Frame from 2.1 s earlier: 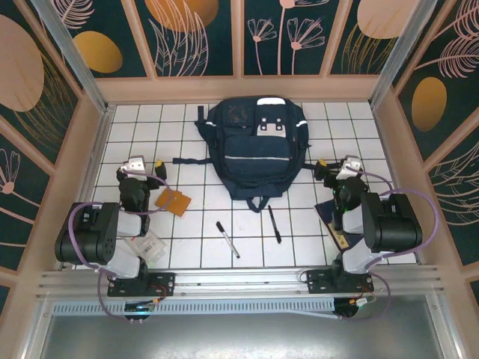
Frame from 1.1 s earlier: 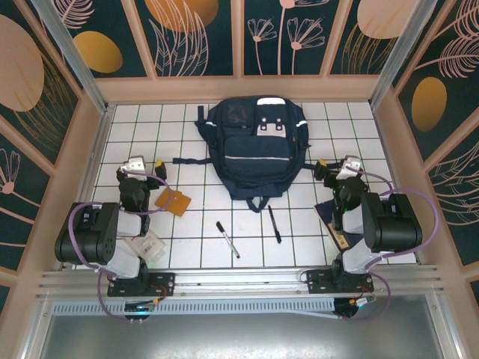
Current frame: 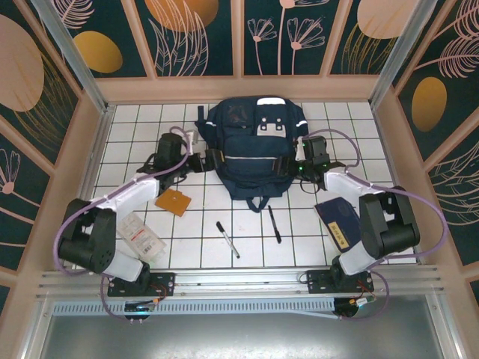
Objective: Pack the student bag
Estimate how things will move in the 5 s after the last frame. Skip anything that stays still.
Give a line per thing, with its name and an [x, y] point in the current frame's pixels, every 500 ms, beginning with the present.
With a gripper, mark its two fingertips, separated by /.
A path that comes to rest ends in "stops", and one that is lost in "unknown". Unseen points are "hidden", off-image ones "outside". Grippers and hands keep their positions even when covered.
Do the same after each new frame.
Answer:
navy backpack: [256, 146] [250, 143] [247, 141] [246, 140] [244, 138] [245, 137] [249, 139] [252, 141] [253, 141] stops
robot's left gripper: [199, 158]/[219, 155] [210, 171]/[229, 163] [200, 150]/[222, 149] [256, 147]/[276, 162] [258, 152]/[258, 152] [253, 130]/[253, 130] [255, 134]/[255, 135] [258, 137]/[258, 137] [259, 135]/[259, 135] [261, 136]/[261, 137] [262, 137]/[262, 137]
robot's right gripper: [276, 167]/[290, 170] [256, 172]/[266, 174] [279, 158]/[291, 161] [308, 159]/[320, 166] [304, 164]/[317, 169] [286, 169]/[296, 162] [287, 164]/[296, 154] [289, 154]/[295, 148] [290, 161]/[296, 156] [290, 156]/[295, 152] [289, 155]/[294, 152]

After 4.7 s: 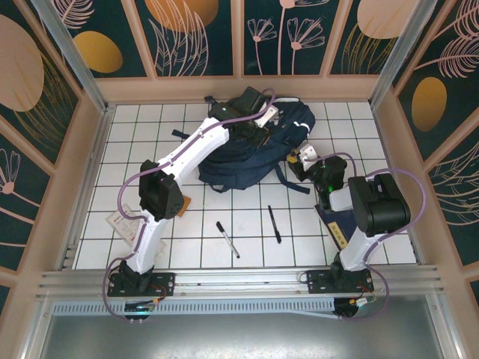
robot's left gripper: [261, 137]/[262, 137] [262, 137]/[262, 138] [264, 128]/[264, 128] [267, 131]/[267, 131] [267, 132]/[268, 132] [265, 131]/[266, 131] [265, 129]/[265, 130] [267, 131]/[268, 131] [271, 133]/[271, 133] [273, 135]/[273, 135] [229, 128]/[242, 128]
robot's right gripper: [289, 156]/[295, 152] [291, 154]/[291, 154] [288, 159]/[289, 158] [294, 155]/[302, 149] [296, 148]/[297, 147] [295, 150]/[295, 150] [279, 163]/[279, 163] [246, 181]/[248, 175] [268, 175]/[272, 163] [267, 161]/[267, 159] [254, 162]/[254, 162]

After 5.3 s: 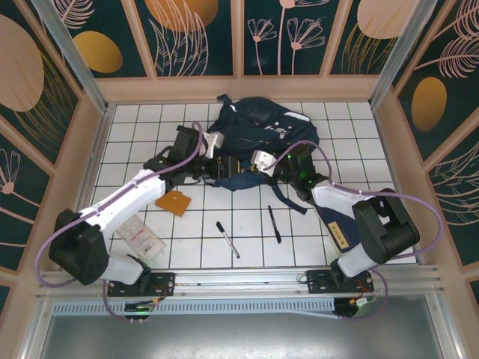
robot's left gripper: [226, 167]/[238, 167] [236, 173]/[245, 173] [240, 173]/[240, 173] [230, 174]/[230, 174] [239, 170]/[247, 176] [248, 176]/[251, 180] [245, 177]/[245, 177] [228, 172]/[228, 172] [234, 173]/[234, 173] [237, 173]/[237, 173] [225, 167]/[225, 167]
robot's right gripper: [251, 165]/[251, 165] [249, 166]/[249, 166] [253, 167]/[253, 167] [276, 167]/[276, 165] [276, 162]/[276, 162] [273, 160]/[273, 160] [271, 164]/[271, 164] [276, 174]/[280, 163] [262, 170]/[268, 153] [247, 178]/[250, 165] [252, 176]/[252, 176]

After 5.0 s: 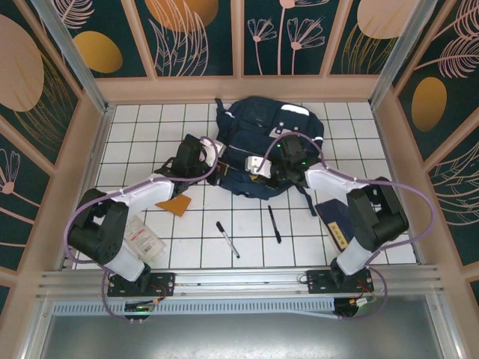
navy backpack: [269, 146] [269, 147] [270, 149] [270, 152] [271, 152] [271, 152] [271, 152] [271, 153] [269, 155] stops
robot's left gripper: [225, 166]/[225, 166] [220, 164]/[220, 164] [214, 164]/[220, 168] [213, 160]/[220, 170] [222, 167]/[226, 181] [229, 172]/[231, 179] [226, 168]/[226, 168] [211, 147]/[211, 147] [198, 149]/[202, 151] [199, 139]/[207, 146] [209, 164]/[219, 167]
robot's right gripper: [252, 176]/[252, 176] [253, 180]/[257, 163] [234, 189]/[238, 176] [241, 187]/[241, 186] [247, 183]/[247, 182] [247, 184]/[247, 184] [250, 185]/[250, 185] [252, 184]/[252, 183] [251, 185]/[251, 183] [265, 162]/[290, 152] [295, 171]/[312, 178]

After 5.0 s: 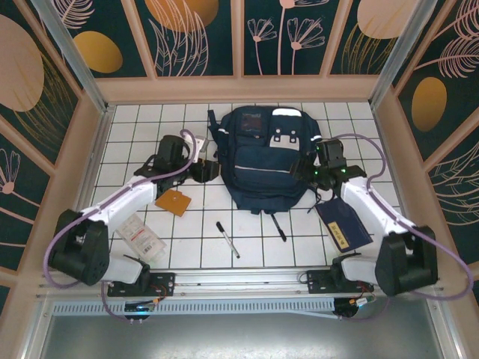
navy backpack: [266, 157] [259, 154] [251, 151] [246, 149] [247, 144] [247, 140] [248, 137] stops
dark blue notebook with yellow label: [343, 224] [343, 224] [343, 224] [343, 224] [343, 224] [343, 224] [340, 223] [333, 217] [329, 215] [319, 209] [312, 203]
robot's left gripper: [208, 164]/[219, 167] [213, 165]/[223, 166] [209, 154]/[220, 166] [226, 149]/[235, 172] [220, 158]/[225, 169] [221, 154]/[221, 154] [221, 148]/[226, 152] [243, 146]/[254, 151] [296, 194]/[309, 198] [303, 202]/[312, 202] [293, 168]/[302, 168]
robot's right gripper: [295, 171]/[312, 178] [289, 174]/[290, 174] [275, 146]/[275, 146] [274, 137]/[274, 137] [273, 136]/[273, 136] [285, 146]/[294, 153] [320, 201]/[327, 208] [294, 181]/[301, 187] [338, 200]/[343, 210] [322, 196]/[324, 203] [336, 188]/[340, 198]

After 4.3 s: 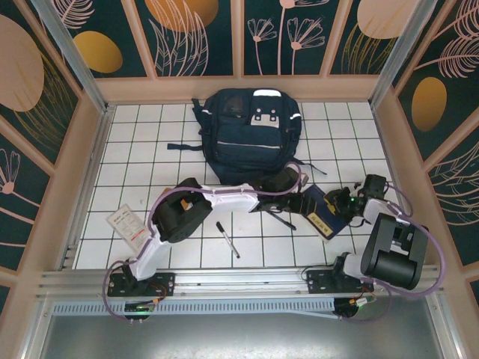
dark blue notebook with yellow label: [322, 211] [315, 205] [307, 199] [300, 193] [299, 193] [299, 193] [301, 188] [316, 176] [334, 164] [329, 166] [323, 170]
robot's left gripper: [302, 206]/[312, 207] [302, 189]/[311, 189] [291, 157]/[302, 159] [275, 186]/[285, 187] [278, 188]/[282, 188] [282, 187]/[282, 187] [284, 187]/[284, 187] [280, 158]/[291, 162] [244, 135]/[262, 149] [252, 141]/[264, 161] [253, 139]/[262, 155]
robot's right gripper: [325, 199]/[328, 205] [329, 191]/[333, 200] [327, 193]/[333, 201] [314, 192]/[319, 196] [309, 189]/[313, 194] [311, 191]/[317, 197] [304, 194]/[309, 199] [324, 171]/[326, 172] [334, 166]/[336, 167] [329, 169]/[330, 170] [325, 171]/[326, 172]

